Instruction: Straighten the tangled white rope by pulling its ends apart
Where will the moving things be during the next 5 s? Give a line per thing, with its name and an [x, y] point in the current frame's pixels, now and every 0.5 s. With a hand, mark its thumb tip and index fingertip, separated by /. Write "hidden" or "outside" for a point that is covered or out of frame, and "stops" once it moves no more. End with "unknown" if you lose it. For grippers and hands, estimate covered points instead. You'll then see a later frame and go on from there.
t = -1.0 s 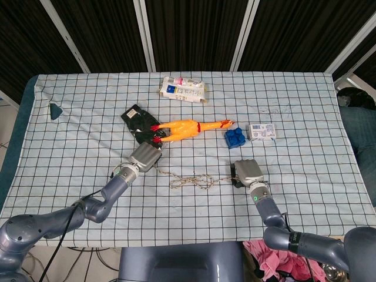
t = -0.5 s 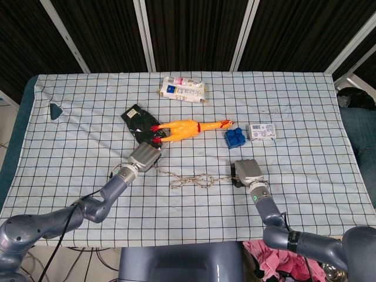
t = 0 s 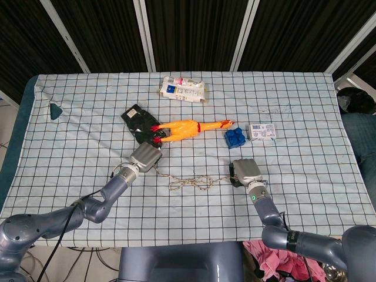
white twisted rope: [193, 180] [194, 179] [202, 167] [209, 152] [209, 154] [208, 161] [207, 162] [204, 164] stops
left robot hand: [155, 164]/[157, 161] [156, 164]/[157, 161] [151, 158]/[154, 154] [135, 146]/[137, 143] [116, 143]/[118, 140] [107, 147]/[109, 144] [104, 150]/[105, 147] [105, 155]/[107, 152] [103, 159]/[114, 135] [105, 156]/[117, 124] [69, 179]/[71, 139]
right robot hand: [232, 179]/[234, 175] [234, 177]/[236, 174] [252, 166]/[253, 163] [280, 159]/[281, 156] [295, 160]/[297, 157] [302, 163]/[304, 160] [305, 166]/[308, 163] [303, 172]/[305, 169] [300, 174]/[303, 153] [308, 163]/[318, 128] [312, 195]/[320, 156]

